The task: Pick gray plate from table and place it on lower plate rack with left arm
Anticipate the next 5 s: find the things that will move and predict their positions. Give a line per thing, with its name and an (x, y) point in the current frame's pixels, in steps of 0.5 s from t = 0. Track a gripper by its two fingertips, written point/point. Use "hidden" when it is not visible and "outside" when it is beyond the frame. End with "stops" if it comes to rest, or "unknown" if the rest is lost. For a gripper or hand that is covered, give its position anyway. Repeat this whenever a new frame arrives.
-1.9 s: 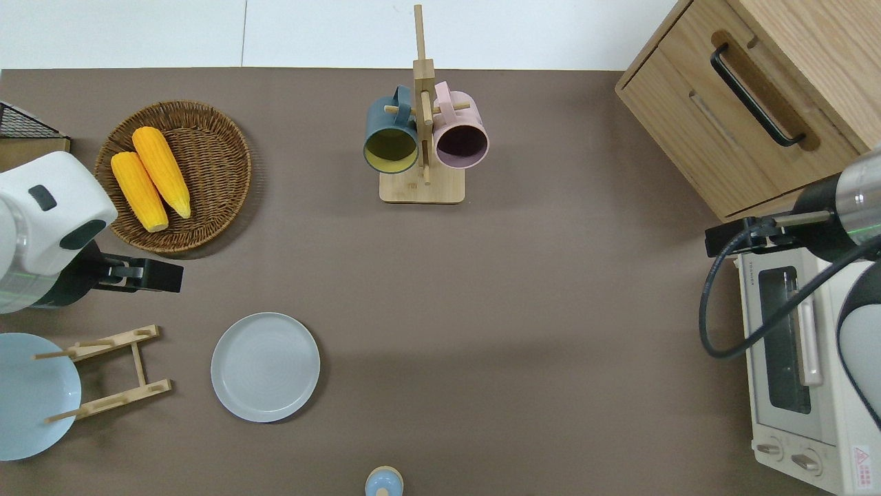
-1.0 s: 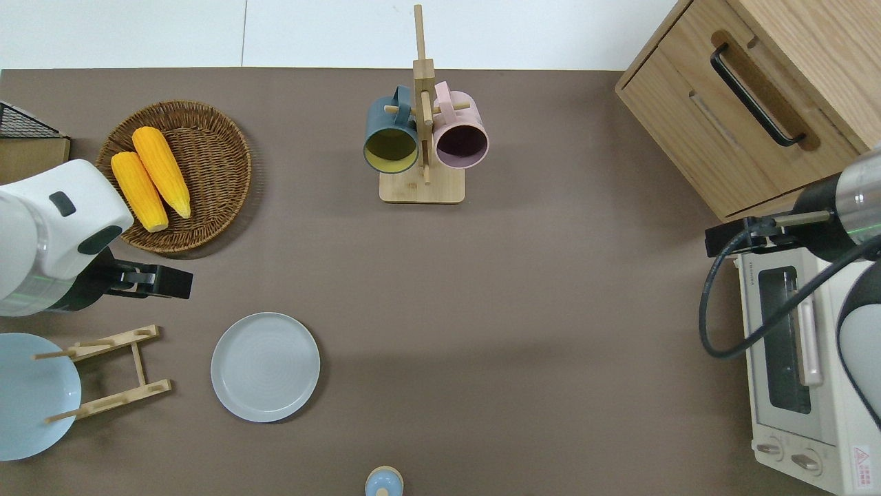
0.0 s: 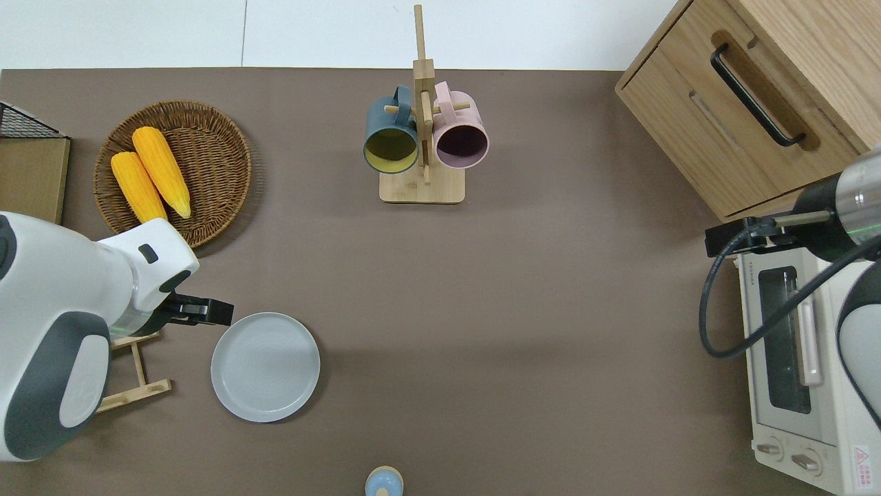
robot's left gripper: (220, 317)/(156, 312) (230, 333)/(172, 326) (241, 342)/(187, 335) (249, 348)/(198, 341) (252, 346)/(203, 338) (249, 346)/(201, 338) (252, 348)/(204, 339) (234, 341)/(226, 340) (230, 340)/(229, 340) (226, 342)/(225, 342) (209, 348)/(208, 348)

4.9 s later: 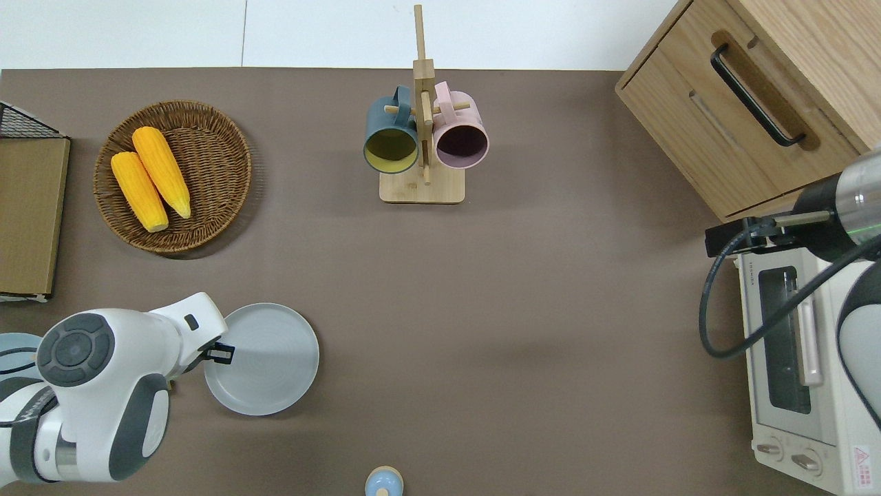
gray plate: (262, 360) (246, 365) (209, 372) (183, 376) hidden hidden hidden hidden hidden hidden hidden
robot's left gripper: (212, 347)/(211, 347) (191, 353)/(190, 353) (161, 358)/(160, 358) (102, 361)/(101, 361) (60, 371)/(59, 371) (10, 395)/(9, 395) outside outside outside outside outside

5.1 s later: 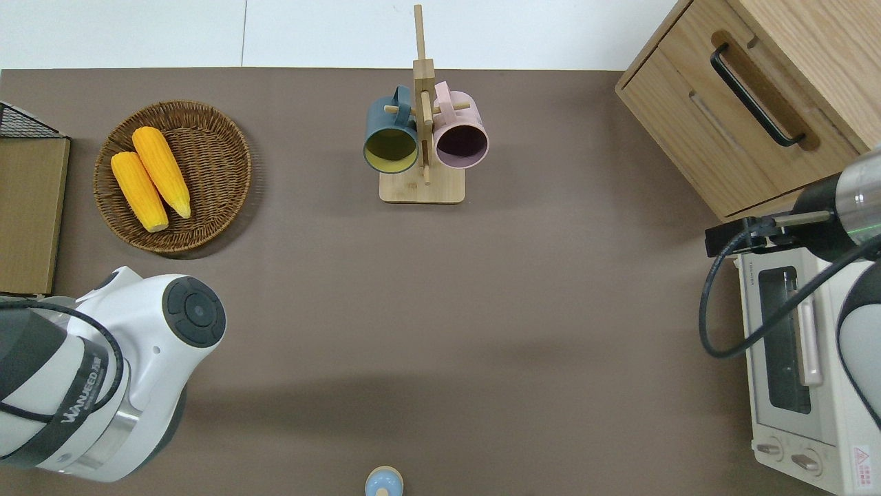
robot's left gripper: outside (17, 373)/(16, 373) (34, 370)/(33, 370) (44, 369)/(43, 369) (71, 363)/(22, 372) (86, 360)/(15, 373) (95, 343)/(21, 359) (126, 297)/(45, 318) (168, 282)/(87, 300) (187, 282)/(109, 288) (197, 280)/(121, 286)

